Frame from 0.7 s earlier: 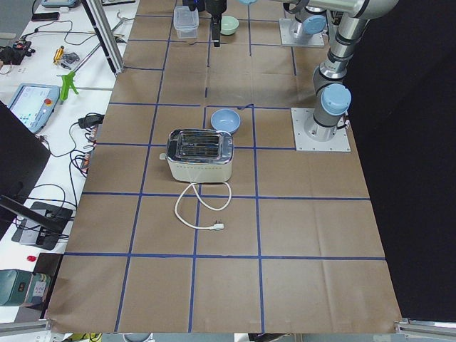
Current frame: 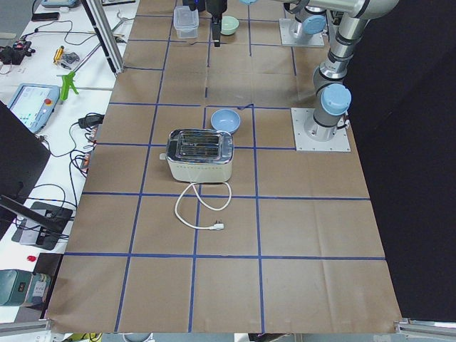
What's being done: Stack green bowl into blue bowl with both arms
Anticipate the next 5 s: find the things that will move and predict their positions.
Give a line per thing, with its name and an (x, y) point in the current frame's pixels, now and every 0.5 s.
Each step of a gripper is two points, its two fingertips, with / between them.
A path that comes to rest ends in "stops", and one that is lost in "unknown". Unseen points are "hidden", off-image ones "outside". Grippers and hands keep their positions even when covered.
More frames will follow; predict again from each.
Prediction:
blue bowl: (225, 121) (225, 121) (225, 121) (225, 121) (225, 121) (225, 121) (224, 121) (222, 121) (213, 102) (210, 89) (208, 76)
left gripper: (217, 47)/(217, 45) (217, 47)/(217, 45) (218, 51)/(218, 49) (220, 67)/(220, 65) (223, 89)/(223, 86) (226, 113)/(226, 108) (225, 112)/(225, 109) (224, 112)/(224, 109) (213, 94)/(213, 92) (212, 81)/(212, 79) (211, 68)/(211, 66)
right gripper: outside outside outside outside outside outside outside (229, 9)/(229, 7) (229, 20)/(229, 17) outside outside

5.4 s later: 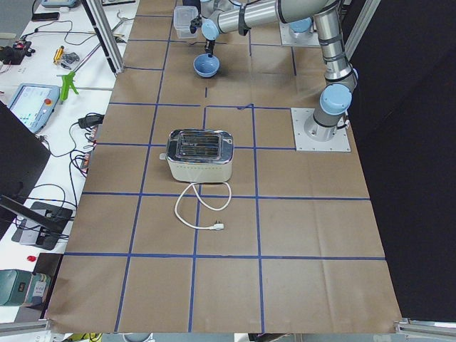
green bowl: hidden hidden hidden (208, 15) (209, 26) (210, 46) (208, 54) (206, 58) stops
left gripper: (209, 58)/(209, 56) (212, 53)/(212, 50) (216, 45)/(216, 42) (216, 47)/(216, 45) (216, 50)/(216, 48) stops
right gripper: outside outside outside (210, 8)/(210, 6) (211, 18)/(211, 16) (211, 38)/(211, 36) (210, 46)/(210, 43) (209, 49)/(209, 47) (210, 47)/(210, 45) (211, 46)/(211, 43) (212, 42)/(212, 39)

